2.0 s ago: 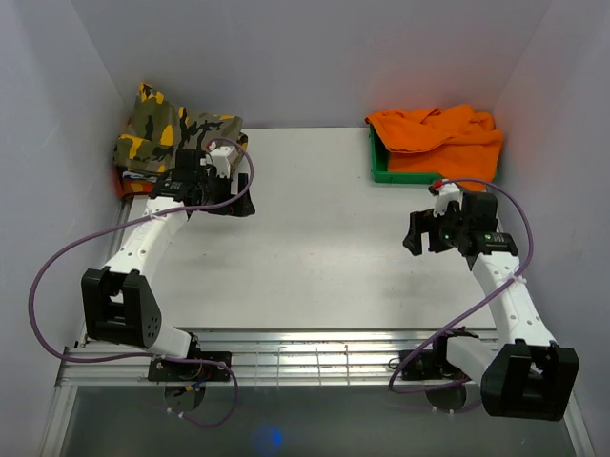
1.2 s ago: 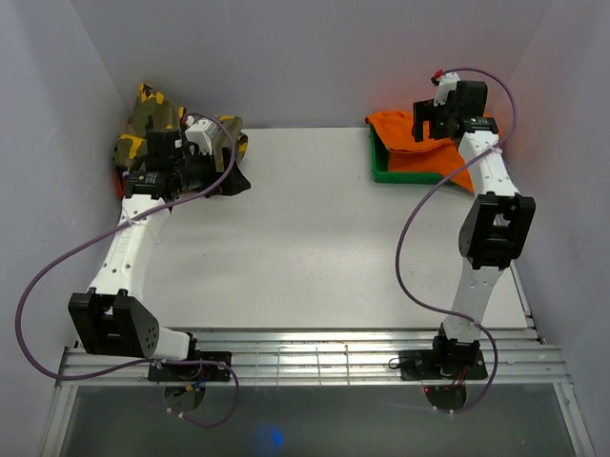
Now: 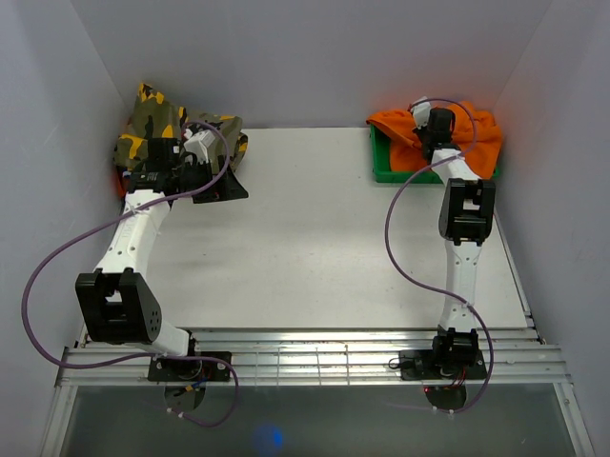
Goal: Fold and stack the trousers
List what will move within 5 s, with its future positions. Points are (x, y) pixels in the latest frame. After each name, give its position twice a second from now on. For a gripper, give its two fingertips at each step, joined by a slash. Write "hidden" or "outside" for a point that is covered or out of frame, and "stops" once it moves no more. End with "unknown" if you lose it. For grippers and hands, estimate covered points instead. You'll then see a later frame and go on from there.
orange trousers: (441, 140) (449, 131) (457, 121) (457, 117) (370, 216) (355, 248) (355, 248) (353, 247) (318, 235) (290, 249) (286, 256)
robot's left gripper: (225, 196)/(247, 194) (218, 194)/(240, 190) (213, 192)/(233, 184) (214, 187)/(233, 181) (213, 179)/(232, 174) (215, 188)/(232, 185) (284, 232)/(301, 246) (298, 254)/(316, 270) (265, 239)/(265, 239) (187, 225)/(187, 225) (196, 220)/(216, 225)
robot's right gripper: (438, 138)/(438, 137) (473, 48)/(475, 48) outside outside (315, 177)/(317, 175) (342, 184)/(365, 163) (468, 226)/(497, 217) (461, 220)/(470, 218) (447, 208)/(447, 208) (381, 236)/(381, 236) (345, 254)/(345, 254)

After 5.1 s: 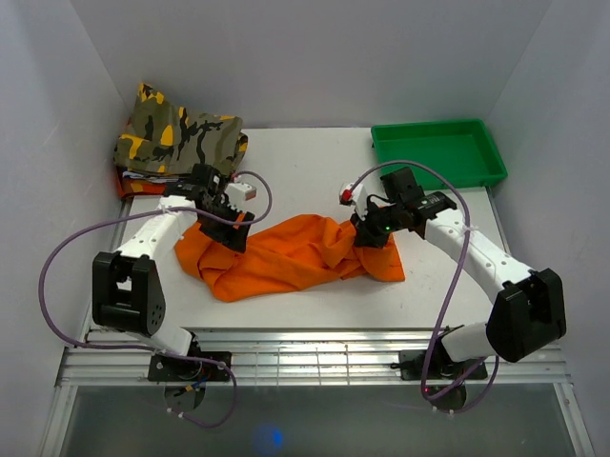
orange trousers: (287, 256) (290, 238) (279, 216) (285, 217) (292, 218) (292, 217) (293, 217) (294, 217) (297, 216) (305, 221) (315, 252)
robot's left gripper: (224, 238)/(244, 250) (213, 247)/(213, 247) (119, 193)/(119, 193) (101, 234)/(101, 234) (143, 236)/(143, 236) (135, 227)/(135, 227) (142, 221)/(142, 221) (141, 219)/(141, 219) (134, 210)/(134, 210) (165, 254)/(165, 254) (150, 272)/(169, 284)
robot's right gripper: (355, 243)/(355, 243) (390, 227)/(390, 227) (430, 207)/(430, 207) (445, 162)/(445, 162) (391, 150)/(392, 149) (388, 184)/(403, 165) (352, 277)/(355, 265) (336, 273)/(342, 261) (355, 248)/(356, 247) (427, 250)/(428, 249) (438, 294)/(448, 265)

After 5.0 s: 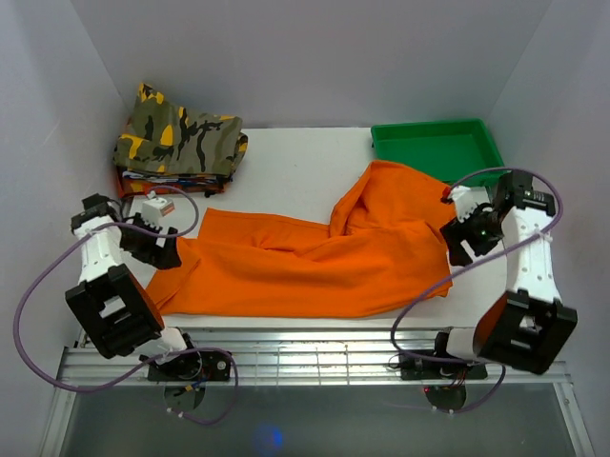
orange trousers: (315, 254) (315, 254) (315, 254) (315, 254) (295, 252) (291, 251) (292, 253) (305, 256) (301, 262) stops
robot's left gripper: (159, 251)/(180, 262) (204, 226)/(223, 231) (203, 221)/(222, 223) (209, 224)/(209, 224) (148, 201)/(148, 201) (153, 206)/(153, 206) (154, 208)/(154, 208) (131, 208)/(131, 208) (128, 194)/(135, 193) (141, 221)/(154, 221) (170, 246)/(172, 246)
robot's right gripper: (452, 262)/(471, 247) (458, 247)/(479, 247) (450, 238)/(471, 242) (444, 239)/(445, 239) (459, 233)/(459, 233) (427, 235)/(446, 241) (433, 236)/(433, 236) (478, 234)/(479, 235) (460, 219)/(462, 219) (455, 220)/(476, 215) (419, 226)/(433, 222)

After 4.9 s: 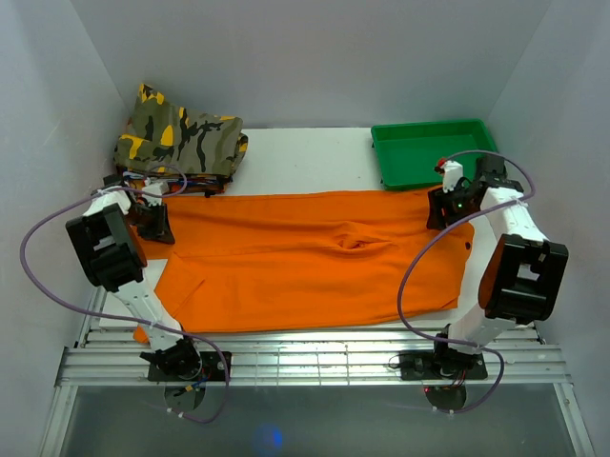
orange trousers: (297, 258) (299, 265) (299, 267) (299, 268) (297, 264) (294, 256) (290, 248) (290, 248) (291, 249) stops
robot's left gripper: (170, 241)/(173, 240) (154, 264)/(156, 264) (149, 228)/(163, 228) (177, 291)/(192, 294) (179, 289)/(179, 289) (154, 259)/(154, 259) stops
robot's right gripper: (428, 226)/(442, 221) (420, 235)/(435, 230) (423, 232)/(446, 223) (438, 297)/(459, 285) (446, 264)/(446, 264) (389, 262)/(404, 243) (447, 244)/(473, 238) (445, 271)/(460, 278) (429, 261)/(439, 270) (463, 260)/(463, 260) (503, 242)/(503, 242)

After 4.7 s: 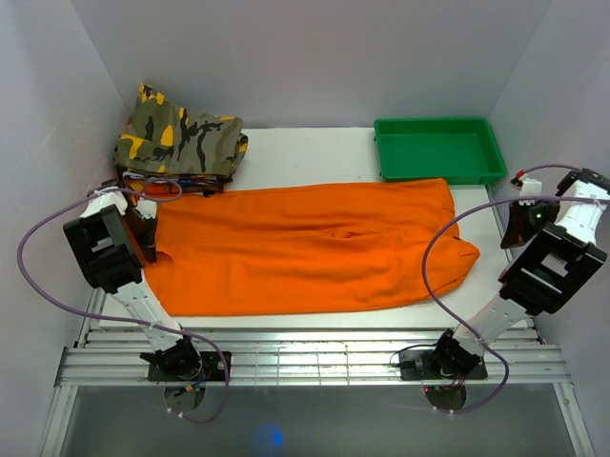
orange trousers: (295, 249) (295, 249) (297, 251) (298, 252) (299, 252) (291, 252) (279, 251) stops
robot's left gripper: (156, 260)/(156, 260) (156, 260)/(156, 260) (156, 261)/(156, 261) (151, 228)/(170, 230) (255, 194)/(267, 204) (250, 205)/(263, 210) (224, 204)/(238, 205) (222, 213)/(236, 213) stops
robot's right gripper: (500, 247)/(501, 247) (456, 278)/(472, 280) (477, 264)/(478, 264) (477, 257)/(502, 253) (459, 260)/(481, 261) (458, 258)/(460, 258) (350, 274)/(363, 260) (391, 236)/(405, 227) (430, 248)/(444, 256) (413, 250)/(415, 255) (430, 209)/(430, 209)

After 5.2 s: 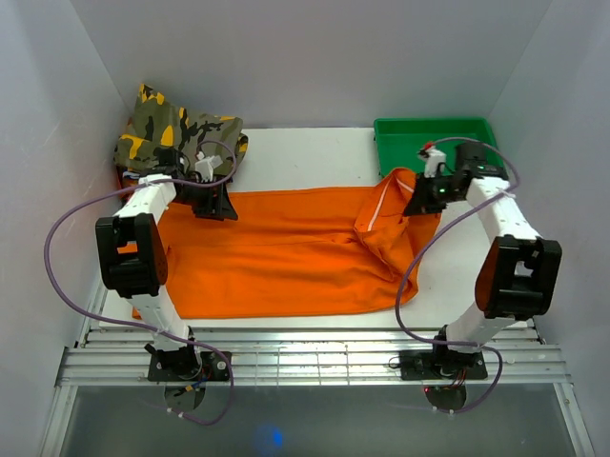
orange trousers: (280, 250) (277, 252) (276, 252) (276, 253) (279, 257) (283, 263) (283, 263) (310, 264) (317, 267) (322, 268) (322, 268)
robot's left gripper: (225, 218)/(238, 217) (228, 232)/(241, 231) (229, 230)/(242, 229) (220, 237)/(235, 236) (209, 244)/(222, 240) (190, 245)/(206, 241) (234, 225)/(246, 226) (231, 232)/(244, 230) (182, 261)/(198, 259) (123, 233)/(143, 233) (187, 262)/(204, 267)
robot's right gripper: (404, 214)/(404, 214) (366, 250)/(378, 240) (370, 261)/(384, 246) (363, 266)/(373, 254) (428, 244)/(429, 244) (483, 299)/(510, 288) (447, 254)/(455, 250) (427, 266)/(435, 263) (470, 267)/(480, 264) (471, 268)/(483, 264) (435, 256)/(444, 250)

